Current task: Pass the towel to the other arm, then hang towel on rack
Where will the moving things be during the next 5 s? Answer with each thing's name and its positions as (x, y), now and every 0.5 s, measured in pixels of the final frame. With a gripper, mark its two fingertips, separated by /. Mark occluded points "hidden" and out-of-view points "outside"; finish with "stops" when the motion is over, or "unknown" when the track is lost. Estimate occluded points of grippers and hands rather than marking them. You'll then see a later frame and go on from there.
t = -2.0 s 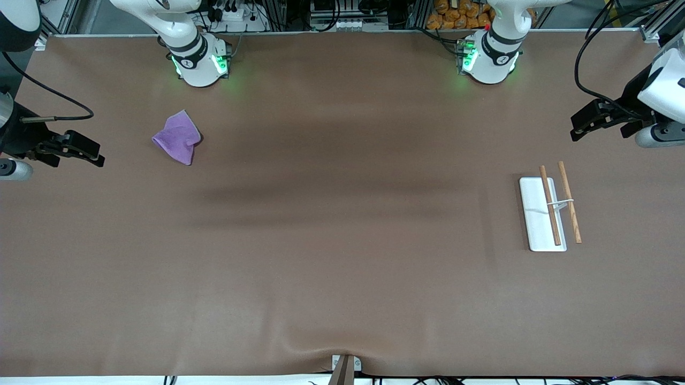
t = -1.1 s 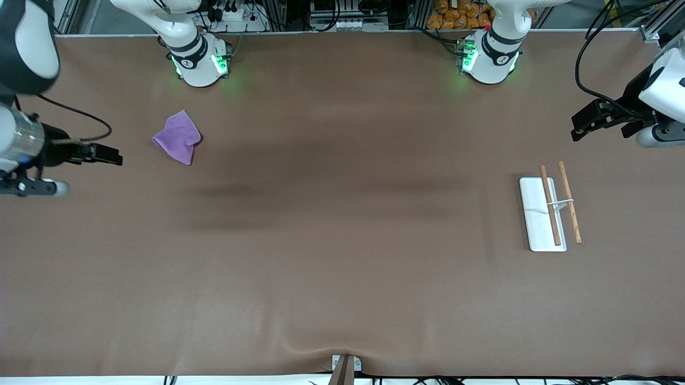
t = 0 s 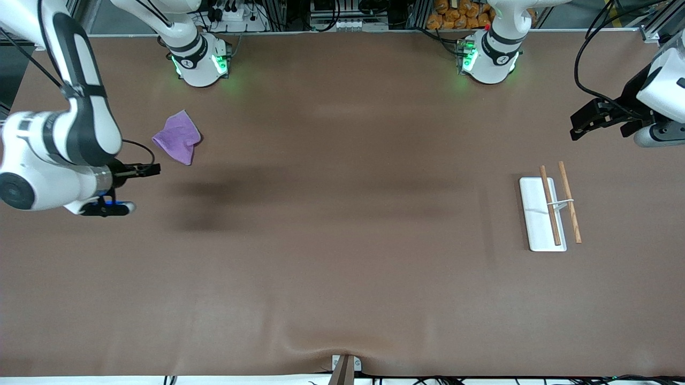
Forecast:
purple and gray towel: (179, 137) (179, 137) (179, 137) (179, 137) (179, 137) (179, 137) (180, 137) (180, 140) (183, 150) (196, 148) (213, 145)
robot's left gripper: (574, 137)/(620, 133) (575, 135)/(621, 131) (573, 132)/(619, 129) (572, 131)/(618, 128) (571, 129)/(617, 126) (570, 129)/(617, 126) (570, 130)/(616, 126) (569, 130)/(615, 127) (568, 130)/(614, 127) (566, 130)/(611, 127) (546, 132)/(591, 128)
robot's right gripper: (128, 168)/(158, 167) (139, 172)/(165, 169) (149, 169)/(170, 166) (160, 161)/(177, 158) (165, 157)/(181, 154) (173, 153)/(184, 151) (179, 151)/(181, 151) (180, 148)/(180, 148) (178, 144)/(178, 144) (187, 139)/(187, 139) (212, 134)/(212, 134)

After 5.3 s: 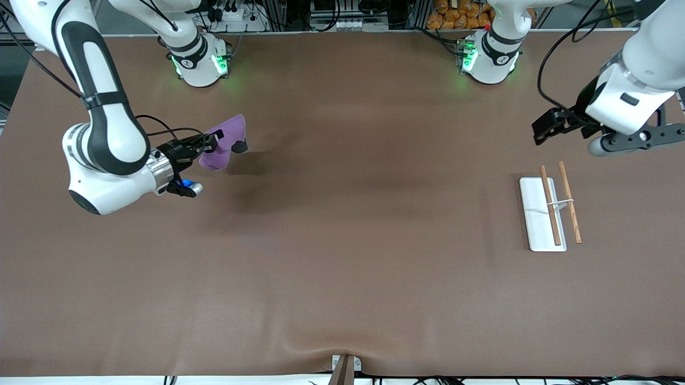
purple and gray towel: (224, 143) (247, 143) (276, 147) (303, 152) (331, 161) (359, 176) (380, 188) (390, 191) stops
robot's left gripper: (537, 142)/(580, 135) (515, 155)/(553, 147) (501, 160)/(538, 149) (479, 170)/(514, 157) (463, 185)/(495, 169) (440, 194)/(464, 169) (432, 205)/(450, 178) (426, 221)/(442, 195) (426, 221)/(439, 200) (418, 228)/(432, 209) (413, 230)/(427, 214)
robot's right gripper: (222, 132)/(222, 132) (245, 131)/(245, 131) (278, 135)/(278, 136) (310, 140)/(310, 141) (332, 153)/(333, 153) (360, 170)/(361, 171) (384, 177)/(385, 178) (396, 184)/(397, 185) stops

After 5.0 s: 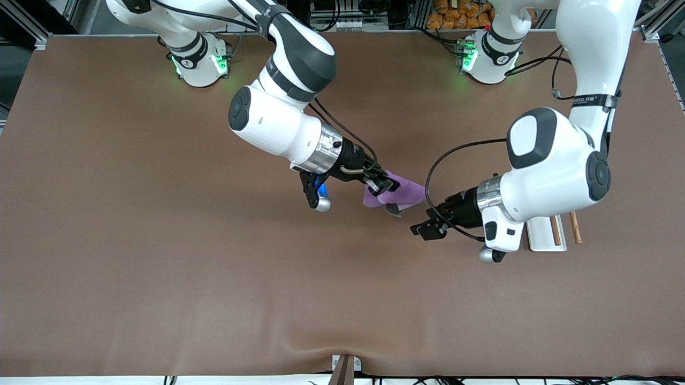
purple and gray towel: (394, 192) (395, 193) (396, 194) (396, 194) (396, 195) (397, 195) (422, 204) (474, 223) (500, 216) (525, 202) (531, 200)
robot's left gripper: (413, 230)/(427, 214) (404, 233)/(416, 215) (398, 222)/(410, 204) (402, 219)/(413, 201) (403, 218)/(412, 201) (403, 211)/(406, 206) (410, 206)/(411, 205) (466, 202)/(466, 201) (511, 204)/(511, 203) (545, 195)/(546, 195) (560, 193)/(561, 193)
robot's right gripper: (397, 187)/(397, 187) (397, 187)/(398, 187) (397, 187)/(397, 188) (397, 187)/(397, 188) (397, 187)/(397, 188) (397, 187)/(397, 188) (397, 187)/(398, 188) (389, 179)/(401, 195) (349, 163)/(369, 189) (318, 160)/(344, 182) (271, 161)/(298, 181)

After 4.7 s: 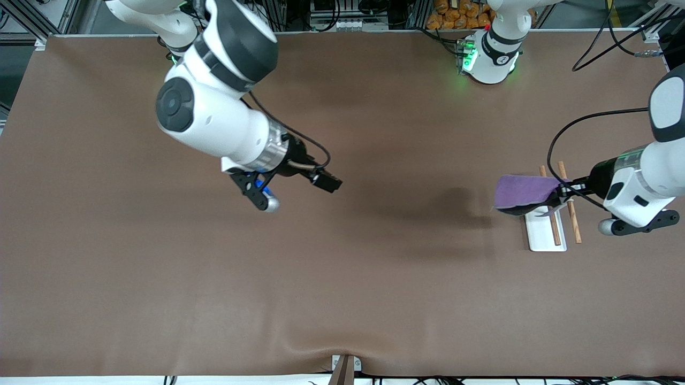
purple and gray towel: (528, 195) (532, 202) (546, 204) (553, 204) (558, 204) (560, 204) (561, 204) (560, 205) (557, 205) (553, 206) (551, 206)
robot's left gripper: (558, 192)/(559, 192) (559, 194)/(560, 194) (567, 193)/(568, 193) (588, 192)/(589, 192) (602, 196)/(603, 196) (609, 200)/(609, 200) (609, 202)/(610, 202) (606, 202)/(621, 203) (619, 206)/(656, 209) (627, 199)/(670, 201) (622, 182)/(672, 182)
robot's right gripper: (313, 163)/(339, 184) (255, 156)/(283, 177) (198, 163)/(232, 178) (150, 164)/(190, 174) (102, 172)/(141, 178) (87, 167)/(128, 170) (79, 160)/(119, 163) (79, 153)/(118, 156) (65, 159)/(105, 160) (57, 159)/(98, 160) (54, 159)/(95, 160)

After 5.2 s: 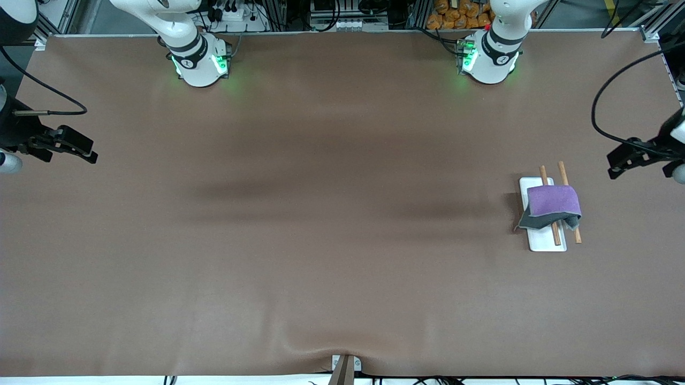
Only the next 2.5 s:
robot's left gripper: (613, 176)/(663, 174) (612, 170)/(664, 169) (600, 164)/(650, 162) (596, 157)/(647, 156) (593, 152)/(642, 151) (586, 136)/(632, 136)

